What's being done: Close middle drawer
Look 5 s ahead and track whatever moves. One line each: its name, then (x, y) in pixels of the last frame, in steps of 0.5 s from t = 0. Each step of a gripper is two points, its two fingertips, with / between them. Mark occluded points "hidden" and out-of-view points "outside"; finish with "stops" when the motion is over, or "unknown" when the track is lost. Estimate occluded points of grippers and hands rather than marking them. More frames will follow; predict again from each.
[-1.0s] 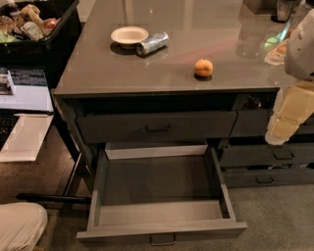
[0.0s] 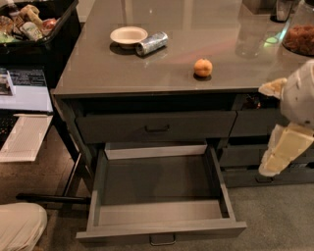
dark gray drawer with metal handle: (160, 193) (160, 193) (160, 193) (160, 193) (160, 193) (160, 193) (160, 193) (160, 193) (160, 193) (160, 190) (159, 180)
robot gripper: (260, 90)/(263, 173) (244, 122)/(243, 196) (230, 146)/(226, 211) (223, 157)/(220, 219) (221, 158)/(219, 221) (217, 172)/(216, 232) (213, 187)/(210, 243) (213, 188)/(205, 242) (214, 190)/(200, 241) (210, 193)/(199, 229) (205, 197)/(200, 214)

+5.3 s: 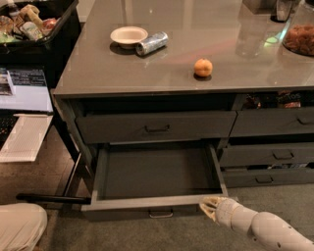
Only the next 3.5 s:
dark gray drawer with metal handle: (158, 173) (157, 161) (157, 153) (157, 150) (157, 150) (157, 148) (157, 145) (156, 143)
robot gripper: (202, 200)/(200, 204) (196, 187)/(194, 192) (192, 184)/(190, 188) (188, 184)/(186, 188) (184, 186)/(183, 189) (183, 180)/(182, 184) (182, 175)/(181, 179) (181, 170)/(179, 177)

